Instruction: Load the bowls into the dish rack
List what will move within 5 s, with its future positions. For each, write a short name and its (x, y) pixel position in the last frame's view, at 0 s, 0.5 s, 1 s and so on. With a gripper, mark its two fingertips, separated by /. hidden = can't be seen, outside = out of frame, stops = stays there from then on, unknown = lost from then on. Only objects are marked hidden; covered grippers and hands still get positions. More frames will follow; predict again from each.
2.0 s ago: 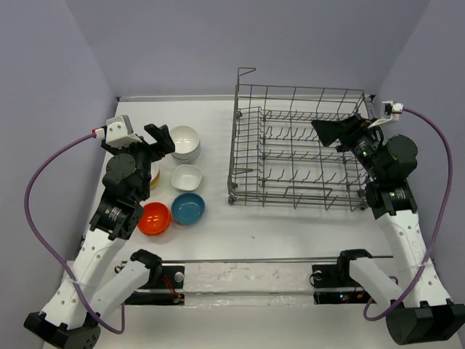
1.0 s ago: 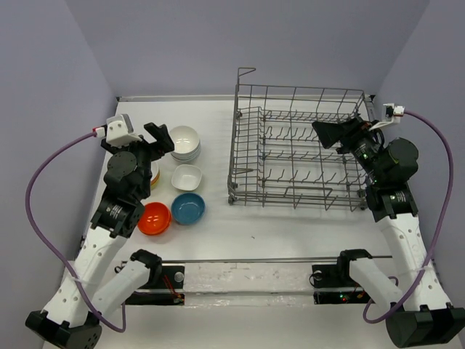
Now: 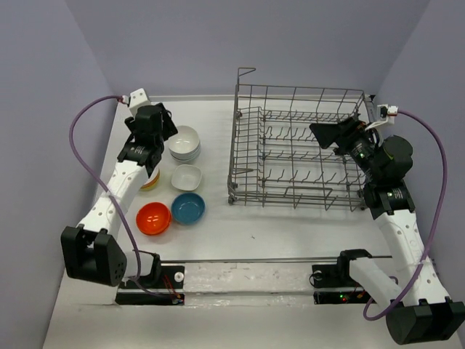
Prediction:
round white bowl: (184, 140) (184, 140) (184, 140) (184, 140) (184, 140) (184, 140) (184, 137) (182, 130) (180, 123) (181, 117) (195, 105)
robot's left gripper: (149, 131)/(167, 123) (156, 140)/(168, 135) (157, 143)/(166, 139) (160, 142)/(168, 138) (163, 144)/(169, 141) (166, 143)/(169, 142) (169, 144)/(169, 144) (169, 138)/(169, 138) (164, 128)/(164, 128) (163, 124)/(163, 124) (176, 107)/(176, 107)
robot's right gripper: (311, 124)/(325, 127) (311, 125)/(325, 128) (310, 126)/(324, 130) (310, 127)/(324, 131) (310, 127)/(324, 131) (311, 127)/(324, 131) (311, 127)/(324, 131) (311, 127)/(324, 131) (308, 125)/(322, 131) (307, 115)/(322, 121) (285, 93)/(302, 97)

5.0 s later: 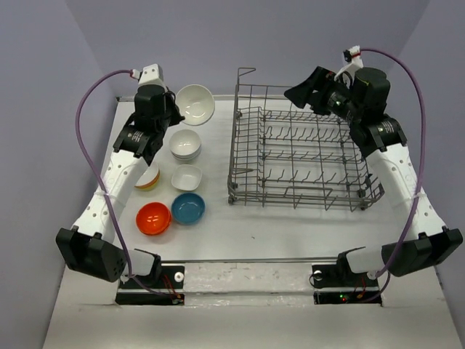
round white bowl: (195, 105) (211, 105) (225, 110) (232, 111) (235, 111) (235, 111) (234, 112) (233, 112) (237, 115) (267, 115) hidden
robot's left gripper: (176, 107)/(176, 107) (190, 104)/(190, 104) (206, 109)/(206, 109) (212, 108)/(212, 108) (216, 109)/(216, 109) (216, 109)/(216, 109) (216, 108)/(216, 108) (213, 108)/(213, 108) (207, 102)/(220, 102) (172, 103)/(193, 100) (168, 142)/(189, 141)
robot's right gripper: (285, 93)/(302, 97) (242, 93)/(260, 92) (238, 97)/(256, 95) (247, 99)/(261, 97) (247, 103)/(259, 101) (249, 105)/(256, 104) (250, 106)/(255, 105) (251, 106)/(251, 106) (254, 109)/(254, 109) (297, 107)/(297, 107) (344, 120)/(344, 120)

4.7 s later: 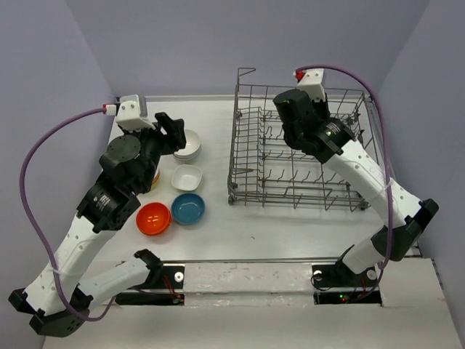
round white bowl: hidden hidden hidden (373, 153) (371, 159) (371, 162) (369, 162) (366, 162) stops
robot's left gripper: (164, 122)/(185, 119) (174, 150)/(195, 151) (179, 153)/(199, 154) (182, 152)/(202, 154) (186, 154)/(205, 155) (188, 154)/(208, 156) (189, 155)/(208, 157) (191, 155)/(210, 158) (192, 156)/(212, 159) stops
robot's right gripper: (329, 111)/(329, 111) (358, 130)/(358, 130) (370, 140)/(370, 140) (383, 140)/(383, 140) (381, 150)/(381, 150) (382, 154)/(382, 154) (380, 154)/(380, 154) (376, 154)/(376, 154) (376, 154)/(376, 154) (376, 155)/(376, 155) (376, 149)/(376, 149)

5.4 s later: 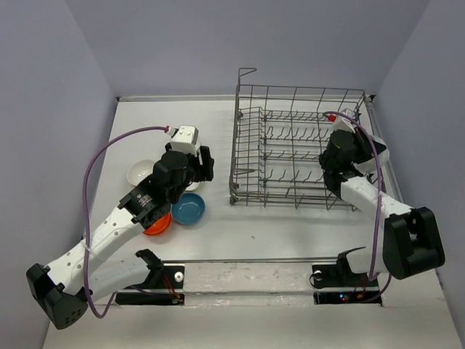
round white bowl: (373, 156) (363, 158) (360, 160) (360, 160) (359, 159) (357, 160) (354, 162) (352, 166) hidden hidden hidden
robot's right gripper: (386, 146)/(386, 146) (375, 145)/(375, 145) (371, 147)/(371, 147) (371, 148)/(371, 148) (369, 148)/(370, 147) (366, 148)/(372, 146) (361, 152)/(368, 149) (355, 163)/(362, 160) (350, 161)/(360, 158) (345, 159)/(358, 156) (341, 150)/(356, 148)

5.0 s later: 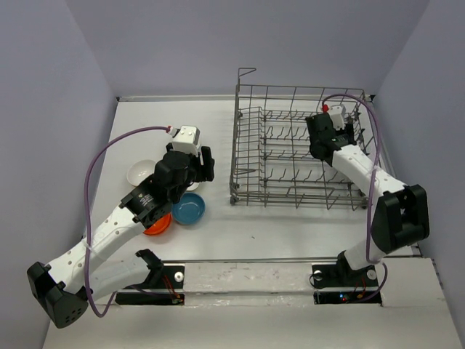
robot's left gripper: (194, 157)/(213, 160) (185, 155)/(205, 157) (165, 147)/(183, 143) (165, 141)/(181, 135) (159, 145)/(172, 139) (163, 146)/(174, 141) (167, 147)/(176, 144) stops
robot's right gripper: (341, 150)/(356, 148) (318, 117)/(336, 120) (307, 123)/(326, 125) (307, 127)/(326, 128) (305, 129)/(324, 130) (305, 130)/(323, 131) (305, 130)/(324, 131) (305, 132)/(324, 132) stops

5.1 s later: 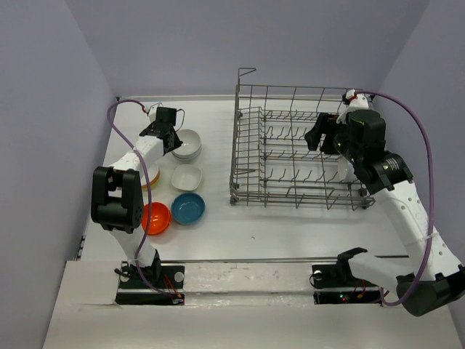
round white bowl: (185, 145) (186, 144) (187, 143) (187, 135) (181, 125) (186, 120) (194, 121) (199, 123) (202, 124) stops
robot's left gripper: (170, 147)/(174, 145) (170, 148)/(173, 147) (172, 147)/(172, 147) (171, 137)/(171, 137) (164, 128)/(164, 128) (167, 118)/(167, 118) (176, 120)/(176, 120) (179, 123)/(179, 123) (182, 121)/(182, 121) stops
robot's right gripper: (305, 135)/(324, 135) (305, 135)/(324, 135) (305, 135)/(324, 136) (305, 135)/(324, 135) (298, 128)/(315, 129) (263, 102)/(279, 103) (226, 99)/(242, 98) (219, 112)/(234, 109) (215, 116)/(230, 113) (218, 117)/(227, 115) (219, 118)/(224, 117)

